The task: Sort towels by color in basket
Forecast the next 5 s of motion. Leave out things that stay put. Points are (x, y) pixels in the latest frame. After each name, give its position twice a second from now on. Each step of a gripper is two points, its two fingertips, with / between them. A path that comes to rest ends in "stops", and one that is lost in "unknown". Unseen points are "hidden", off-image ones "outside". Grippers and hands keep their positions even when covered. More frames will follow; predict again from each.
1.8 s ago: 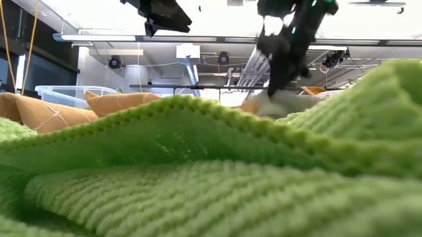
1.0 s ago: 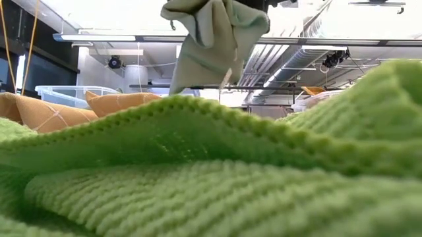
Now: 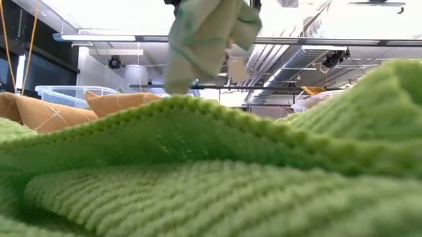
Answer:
pale sage green towel: (208, 34) (160, 58) (112, 81) (101, 86) (99, 85) (95, 95) (94, 102) (93, 105) (92, 109) stops
robot's left gripper: outside (140, 8)/(140, 8) (119, 67)/(119, 67) (103, 78)/(112, 78) (94, 58)/(105, 56) (111, 66)/(116, 66) (107, 99)/(107, 99) (114, 89)/(115, 89) (104, 99)/(104, 99) (123, 58)/(123, 58) (133, 30)/(133, 30)
robot's right gripper: outside outside outside outside outside outside outside outside outside (233, 7)/(234, 20) (213, 75)/(220, 87)

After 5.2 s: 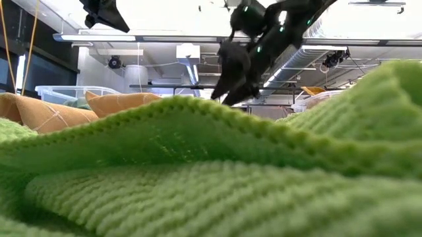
plain mustard yellow towel: hidden hidden hidden (252, 85) (276, 58) (322, 59) (350, 69) (343, 98) (346, 110) (346, 111) hidden
robot's left gripper: (129, 32)/(129, 32) (124, 33)/(124, 33) (125, 33)/(125, 33) (135, 25)/(135, 25) (154, 31)/(154, 31) (180, 22)/(180, 22) (182, 21)/(182, 21) stops
robot's right gripper: (213, 97)/(221, 107) (204, 146)/(210, 147) (222, 146)/(222, 146) (243, 58)/(243, 59) (259, 32)/(259, 33) (331, 33)/(331, 33) (347, 55)/(347, 55) (320, 100)/(321, 100) (320, 116)/(327, 115) (327, 99)/(337, 100) (332, 123)/(334, 123)

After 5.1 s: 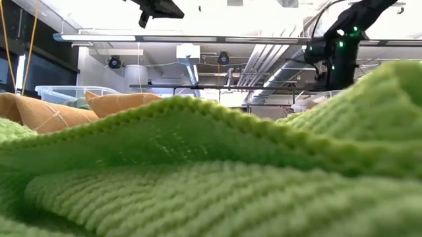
robot's left gripper: (183, 17)/(183, 17) (183, 17)/(183, 16) (183, 17)/(183, 17) (183, 17)/(183, 17) (183, 17)/(183, 17) (183, 17)/(183, 17) (183, 17)/(183, 17) (183, 17)/(183, 17) (180, 26)/(180, 26) (177, 26)/(177, 26) (170, 30)/(170, 30)
robot's right gripper: (334, 117)/(336, 117) (319, 89)/(329, 89) (318, 118)/(320, 118) (322, 112)/(330, 112) (318, 87)/(325, 89) (334, 111)/(335, 111) (335, 110)/(335, 110) (318, 72)/(325, 75) (301, 43)/(306, 49) (303, 32)/(306, 40) (291, 4)/(288, 23)

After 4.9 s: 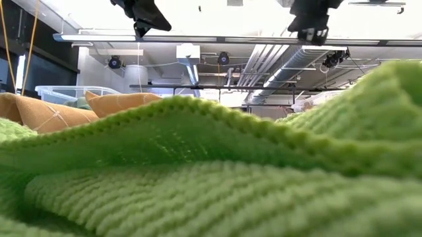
lime green ribbed towel: (221, 165) (221, 165) (221, 165) (221, 165) (221, 165) (238, 147) (259, 124) (238, 83) (189, 28) (167, 6) (173, 7)
robot's left gripper: (170, 30)/(170, 30) (160, 35)/(160, 35) (152, 36)/(152, 36) (143, 28)/(143, 28) (148, 12)/(148, 12) outside outside outside outside outside outside
robot's right gripper: (293, 14)/(292, 28) outside/(304, 13) outside outside (400, 29)/(262, 92) (313, 223)/(281, 215) (309, 128)/(309, 130) outside/(264, 1) outside outside outside

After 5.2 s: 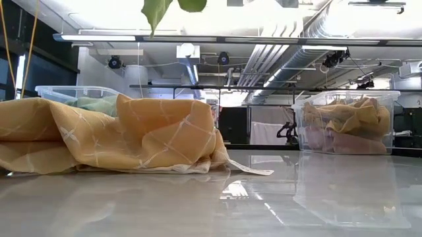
pale sage green towel: (92, 111) (92, 111) (92, 111) (92, 112) (92, 114) (92, 115) (92, 115) (92, 117) (92, 118) stops
lime green ribbed towel: (170, 7) (130, 14) (102, 37) (96, 78) (95, 91) (94, 92) (93, 95) (93, 97) (92, 100) (92, 105) (92, 104)
robot's left gripper: outside outside (119, 26)/(120, 26) (112, 79)/(113, 79) (103, 88)/(111, 90) (94, 68)/(103, 68) (109, 71)/(119, 71) (97, 98)/(106, 101) (97, 77)/(106, 77) (98, 100)/(104, 100) (99, 56)/(106, 53)

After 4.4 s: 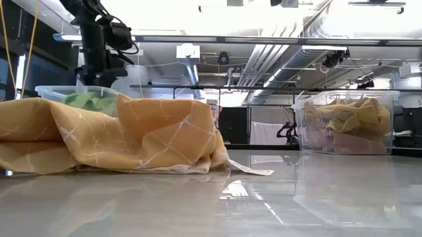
plain mustard yellow towel: (351, 116) (351, 116) (351, 116) (351, 116) (351, 116) (351, 116) (351, 116) (351, 116) (352, 118) (354, 120) (355, 123)
orange checked towel: (112, 136) (113, 138) (114, 139) (115, 140) (200, 99) (284, 58) (334, 52) (357, 57) (326, 74) (321, 91) (330, 102)
robot's left gripper: (98, 100)/(105, 101) (97, 68)/(105, 67) (94, 13)/(101, 4) (87, 5)/outside (87, 6)/outside (93, 21)/(100, 14) (140, 11)/(143, 1) outside outside stops
robot's right gripper: outside outside (114, 4)/(125, 35) (104, 145)/(113, 144) (190, 152)/(190, 152) (282, 9)/(282, 10) outside (335, 21)/(335, 21) (306, 32)/(306, 32) (321, 81)/(321, 81) (343, 109)/(343, 109)

